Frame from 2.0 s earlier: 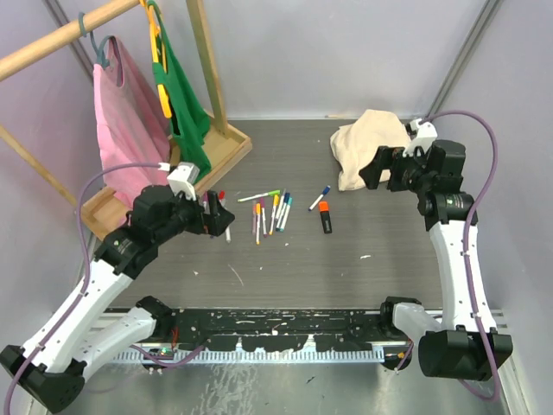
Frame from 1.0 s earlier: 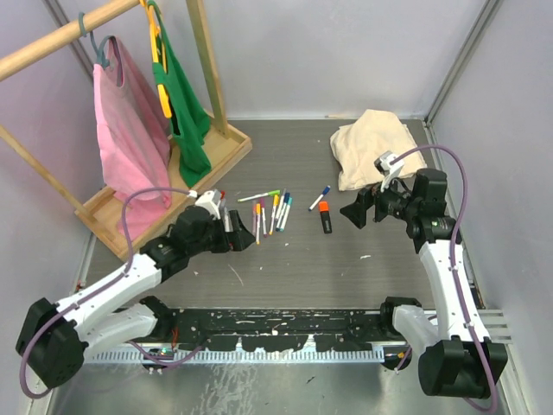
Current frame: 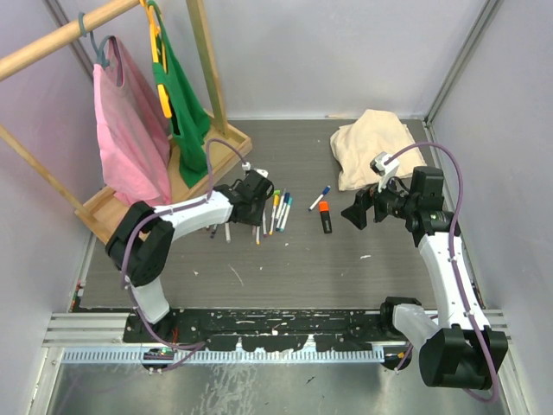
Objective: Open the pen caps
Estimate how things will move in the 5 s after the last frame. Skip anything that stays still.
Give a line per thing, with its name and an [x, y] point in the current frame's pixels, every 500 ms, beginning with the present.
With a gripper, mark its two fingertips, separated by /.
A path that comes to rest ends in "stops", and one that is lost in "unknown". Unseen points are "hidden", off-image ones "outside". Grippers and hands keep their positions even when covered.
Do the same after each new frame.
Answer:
pink pen: [254, 218] [254, 218] [252, 219] [251, 220] [274, 214] [299, 208] [311, 209] [318, 212] [318, 213] [320, 210] [324, 210]
translucent pink pen cap: hidden hidden hidden hidden hidden [301, 189] [311, 191] [317, 195] stops
robot's left gripper: [248, 219]/[257, 221] [248, 220]/[255, 222] [248, 222]/[254, 223] [248, 224]/[251, 224] [251, 220]/[254, 220] [296, 214]/[299, 215] [312, 215]/[314, 217] [319, 221]/[321, 222] [319, 220]/[321, 221] [294, 221]/[310, 232] [291, 200]/[306, 199]
robot's right gripper: [343, 212]/[363, 196] [343, 212]/[363, 195] [343, 212]/[363, 195] [341, 212]/[360, 196] [334, 217]/[348, 200] [322, 213]/[328, 202] [316, 213]/[318, 201] [314, 211]/[315, 207] [313, 211]/[314, 209] [314, 205]/[314, 203] [320, 211]/[322, 209]

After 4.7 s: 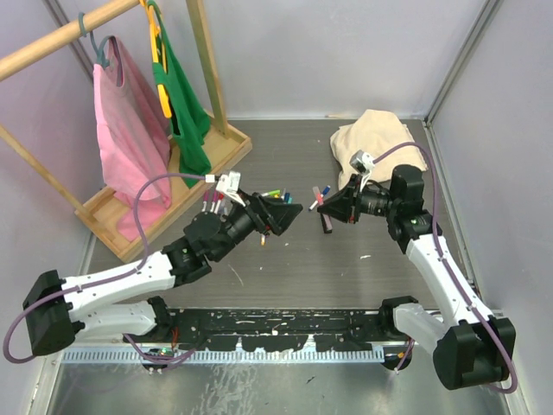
pink pen: [322, 208] [326, 212] [327, 213] [327, 214] [327, 214] [325, 212] [330, 207] [339, 205] [347, 207] stops
translucent pink pen cap: [316, 192] [318, 196] hidden hidden [314, 192] [286, 158] hidden hidden hidden hidden hidden
robot's left gripper: [283, 200]/[301, 205] [302, 205]/[317, 203] [317, 202]/[325, 201] [321, 201]/[323, 200] [319, 194]/[321, 194] [308, 177]/[310, 177] [271, 135]/[272, 134] [263, 175]/[265, 174] [254, 178]/[256, 178] [250, 176]/[252, 176] [249, 174]/[253, 173]
robot's right gripper: [318, 207]/[319, 205] [321, 212]/[322, 210] [321, 214]/[322, 211] [320, 214]/[322, 211] [318, 216]/[321, 211] [319, 213]/[320, 211] [322, 214]/[323, 212] [338, 205]/[340, 204] [343, 210]/[346, 210] [346, 211]/[349, 211] [346, 215]/[349, 215]

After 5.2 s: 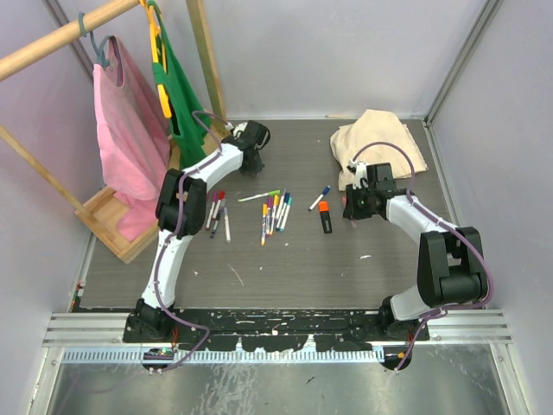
pink pen: [349, 212] [346, 212] [344, 212] [343, 212] [340, 215] [338, 216] [338, 216] [340, 217] [345, 218] [347, 223] [346, 223]
robot's left gripper: [251, 173]/[255, 172] [251, 173]/[257, 171] [251, 172]/[259, 169] [251, 172]/[260, 169] [252, 186]/[265, 185] [251, 184]/[263, 185] [251, 188]/[259, 188] [253, 192]/[258, 192] [251, 184]/[260, 184] [248, 194]/[258, 193] [246, 196]/[255, 194]
robot's right gripper: [345, 215]/[348, 215] [342, 215]/[344, 214] [341, 215]/[343, 215] [339, 216]/[342, 215] [334, 219]/[336, 218] [332, 219]/[335, 218] [332, 219]/[334, 218] [332, 219]/[334, 219] [341, 220]/[344, 219] [343, 228]/[346, 227] [343, 227]/[346, 226]

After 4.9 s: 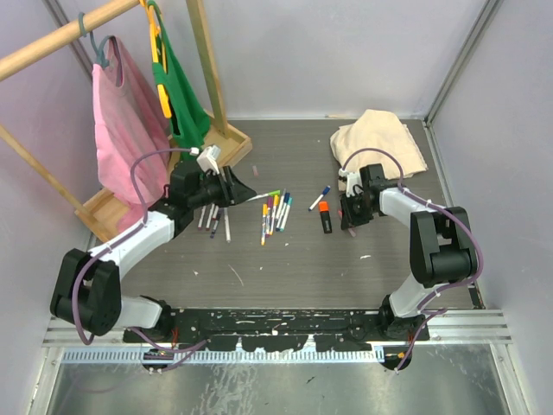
robot's left gripper: [246, 195]/[255, 193] [246, 201]/[254, 200] [245, 202]/[254, 200] [264, 215]/[276, 216] [289, 225]/[305, 226] [309, 223]/[326, 223] [318, 220]/[335, 222] [316, 221]/[332, 223] [316, 221]/[329, 223] [315, 224]/[323, 225] [306, 225]/[314, 226]
robot's right gripper: [343, 227]/[346, 226] [342, 228]/[346, 226] [341, 227]/[347, 225] [340, 219]/[348, 217] [359, 197]/[368, 196] [364, 195]/[373, 194] [365, 194]/[374, 194] [366, 194]/[374, 194] [365, 194]/[374, 194] [363, 194]/[372, 194] [354, 197]/[360, 195]

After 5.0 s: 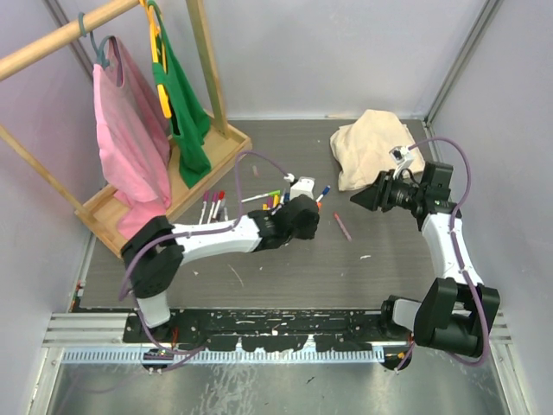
black highlighter with orange cap: [315, 218] [320, 214] [328, 212] [330, 211] [328, 214] [327, 218] [327, 220] [326, 218] stops
robot's left gripper: [307, 225]/[315, 226] [316, 222]/[323, 223] [325, 219]/[332, 222] [325, 216]/[332, 220] [314, 228]/[330, 241] [331, 232]/[333, 236] [333, 235]/[334, 236] [333, 231]/[334, 232] [331, 225]/[332, 226] [327, 223]/[331, 229] [305, 220]/[313, 237]
robot's right gripper: [352, 198]/[358, 196] [339, 203]/[346, 197] [329, 204]/[336, 200] [326, 208]/[327, 207] [324, 211]/[326, 209] [323, 217]/[323, 215] [323, 220]/[323, 217] stops

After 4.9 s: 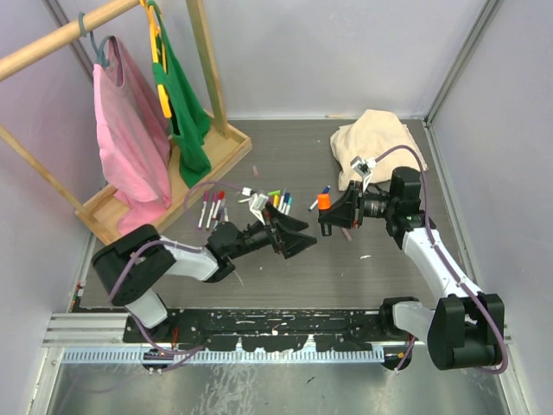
black highlighter with orange cap: [325, 215] [326, 218] [326, 220] [326, 220] [326, 221] [326, 221] [326, 221] [326, 221] [326, 221] [324, 212] [322, 200]
robot's left gripper: [308, 224]/[316, 237] [293, 208]/[303, 230] [291, 213]/[302, 230] [292, 210]/[302, 223] [300, 200]/[308, 207] [310, 193]/[315, 199] [322, 203]/[325, 207] [329, 206]/[330, 208] [328, 205]/[328, 206] [326, 191]/[326, 192] [322, 179]/[323, 181]
robot's right gripper: [318, 218]/[319, 216] [319, 223]/[319, 220] [319, 224]/[320, 221] [319, 225]/[320, 222] [319, 225]/[320, 222] [319, 226]/[319, 223] [319, 225]/[319, 222] [319, 225]/[319, 222] [319, 227]/[319, 224] [317, 217]/[317, 213] [315, 206]/[315, 203]

